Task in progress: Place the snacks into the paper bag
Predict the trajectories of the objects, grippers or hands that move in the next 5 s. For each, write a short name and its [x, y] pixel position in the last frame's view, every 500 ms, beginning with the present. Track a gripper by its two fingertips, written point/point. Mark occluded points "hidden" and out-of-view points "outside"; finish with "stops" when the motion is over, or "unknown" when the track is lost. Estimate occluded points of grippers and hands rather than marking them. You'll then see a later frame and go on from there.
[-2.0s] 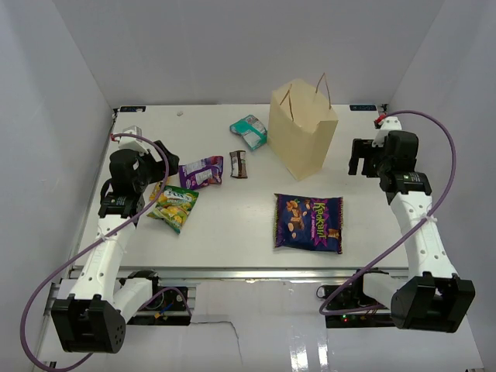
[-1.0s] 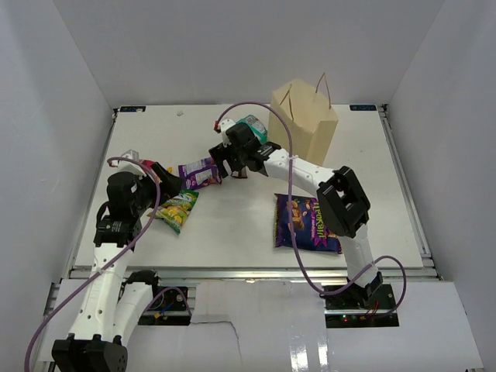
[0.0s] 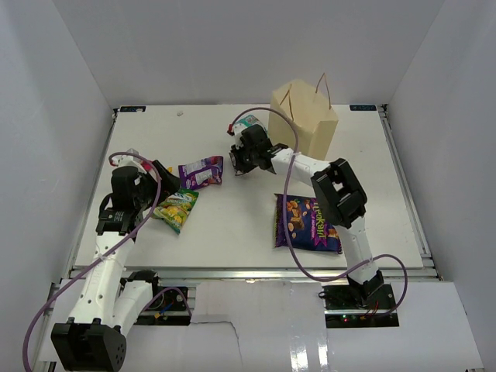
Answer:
brown chocolate bar: [237, 164] [259, 90] [304, 88] hidden hidden hidden hidden hidden hidden hidden hidden
small red snack packet: [145, 166] [145, 166] hidden [145, 166] [141, 165] [134, 161] [130, 160] [131, 160] [149, 149] [254, 74] [299, 67]
robot's left gripper: [159, 192]/[179, 179] [159, 187]/[179, 175] [158, 183]/[178, 169] [139, 170]/[151, 152] [131, 182]/[139, 165] [135, 175]/[141, 162] [114, 156]/[129, 139] [124, 164]/[132, 154] [139, 151]/[141, 149] [249, 66]/[251, 66] [295, 64]/[297, 64]
robot's right gripper: [237, 167]/[238, 166] [261, 99]/[262, 98] [305, 92]/[307, 91] [298, 112]/[314, 96] [311, 130]/[326, 114] [309, 136]/[324, 119] [308, 139]/[322, 122] [310, 137]/[324, 121] [314, 136]/[330, 120] [319, 141]/[335, 125] [326, 145]/[343, 130]

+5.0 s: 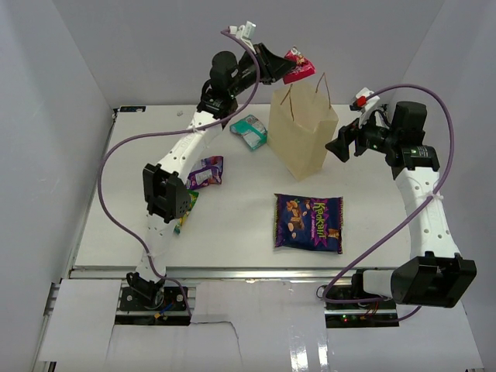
small red snack packet: [298, 67] [312, 74] [310, 66] [311, 69] hidden hidden hidden hidden hidden hidden hidden
large dark blue Krokant bag: [308, 223] [308, 223] [308, 223] [308, 223] [308, 223] [308, 223] [308, 223] [307, 223] [304, 221] [280, 210] [260, 106]
robot's left gripper: [294, 62]/[295, 62] [307, 69]/[309, 69] [305, 61]/[307, 61] [307, 64]/[310, 64] [304, 69]/[312, 70] [268, 77]/[289, 81] [189, 176]/[212, 173] [191, 201]/[211, 192] [193, 201]/[213, 193] [196, 200]/[215, 191] [197, 200]/[217, 192]
robot's right gripper: [326, 145]/[343, 129] [326, 148]/[343, 133] [326, 149]/[342, 134] [325, 150]/[342, 136] [325, 150]/[342, 136] [287, 201]/[285, 176] [289, 214]/[294, 192] [279, 214]/[292, 198] [279, 217]/[281, 212] [266, 200]/[266, 194] [262, 78]/[265, 71]

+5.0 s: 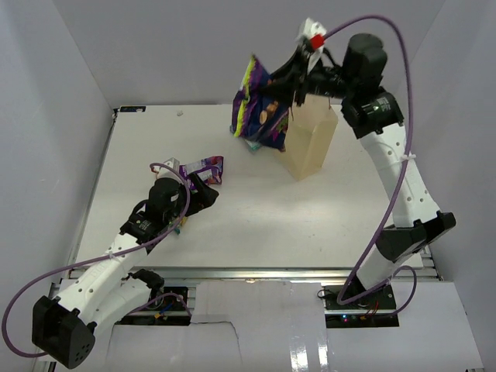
large dark blue Krokant bag: [260, 107] [292, 57] [298, 66] [301, 71] [298, 88] [296, 120] [296, 132] stops
purple snack pouch: [201, 173] [201, 173] [201, 173] [201, 173] [201, 173] [201, 173] [201, 173] [201, 173] [201, 168] [208, 163] [248, 93]
robot's left gripper: [197, 200]/[217, 192] [198, 199]/[218, 192] [200, 198]/[220, 191] [203, 198]/[223, 192] [203, 197]/[223, 190] [205, 196]/[225, 190] [206, 186]/[226, 175] [199, 184]/[214, 166] [199, 182]/[204, 170] [206, 166]/[206, 166] [239, 106]/[239, 106]
robot's right gripper: [258, 90]/[260, 82] [290, 32]/[294, 26] [294, 47]/[296, 41] [300, 49]/[301, 42] [296, 70]/[297, 64] [301, 80]/[303, 71] [304, 77]/[307, 63] [310, 124]/[327, 104] [309, 164]/[321, 146] [306, 169]/[315, 151] [311, 161]/[319, 143]

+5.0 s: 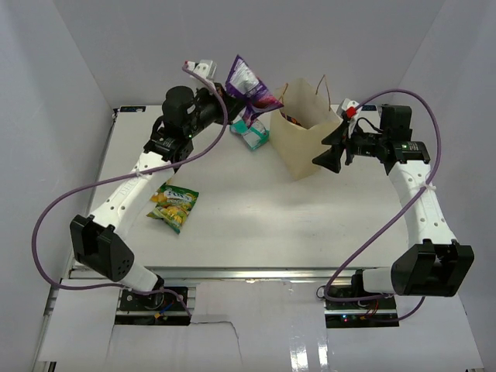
purple snack pouch: [250, 89] [313, 59] [306, 102] [299, 117] stops
teal snack pouch: [250, 132] [250, 132] [250, 132] [250, 132] [250, 132] [250, 132] [251, 131] [244, 136] [222, 154] [256, 96] [308, 73]
robot's left gripper: [244, 102]/[244, 102] [306, 70]/[306, 70] [298, 85]/[307, 90] [294, 75]/[308, 81] [204, 118]/[231, 121] [161, 187]/[183, 177] [173, 193]/[195, 183] [175, 193]/[197, 183] [176, 195]/[198, 185] [174, 194]/[196, 184] [178, 198]/[201, 186]
robot's right gripper: [312, 160]/[321, 142] [329, 154]/[342, 139] [329, 158]/[342, 143] [326, 163]/[336, 146] [261, 198]/[263, 175] [229, 159]/[243, 141] [245, 146]/[258, 132] [249, 149]/[251, 146] [237, 159]/[238, 156] [267, 111]/[269, 108] [319, 85]/[321, 84]

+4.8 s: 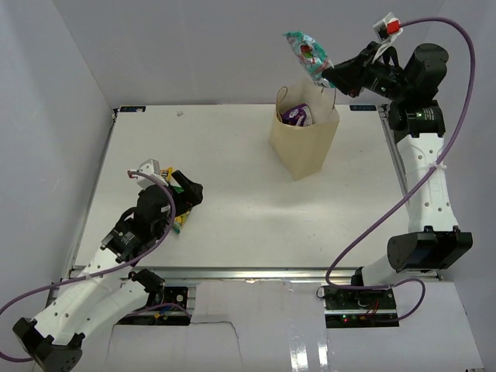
teal snack pouch: [310, 58] [305, 101] [302, 119] stops
green and yellow Fox's candy bag: [174, 208] [174, 208] [174, 208] [174, 207] [201, 193] [230, 186] [237, 185] [260, 124] [306, 78] [307, 92] [312, 99]
robot's left gripper: [178, 196]/[200, 185] [173, 197]/[194, 180] [162, 217]/[177, 197] [165, 221]/[172, 212] [185, 199]/[185, 198] [225, 192]/[225, 192] [227, 190]/[230, 189] [198, 158]/[218, 160] [165, 168]/[190, 165] [156, 175]/[180, 171] [159, 178]/[174, 175]
robot's right gripper: [322, 72]/[324, 70] [307, 111]/[320, 105] [310, 123]/[323, 108] [309, 140]/[321, 127] [304, 165]/[306, 142] [244, 193]/[254, 175] [239, 183]/[241, 183] [251, 146]/[251, 144] [316, 75]/[317, 73] [304, 107]/[321, 93] [310, 138]/[324, 120]

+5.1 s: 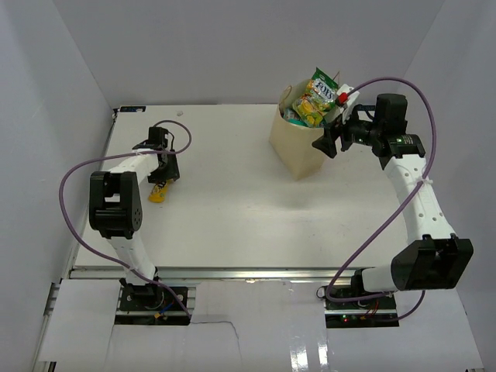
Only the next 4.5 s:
yellow M&M's packet: [162, 186] [164, 185] [218, 172] [229, 166] [231, 161] [243, 149] [287, 104] [324, 82] [327, 116] [326, 121]
robot's left gripper: [158, 182]/[173, 179] [164, 181]/[168, 181] [219, 162]/[221, 162] [235, 163]/[237, 162] [234, 157]/[235, 156] [232, 157]/[234, 155] [205, 126]/[221, 126] [187, 146]/[208, 144] [187, 152]/[208, 151] [188, 155]/[210, 155]
robot's right gripper: [312, 143]/[326, 127] [310, 151]/[320, 133] [264, 203]/[263, 179] [226, 184]/[237, 174] [227, 171]/[241, 162] [230, 165]/[233, 163] [251, 149]/[253, 145] [317, 95]/[320, 93] [316, 108]/[335, 95] [346, 158]/[371, 151]

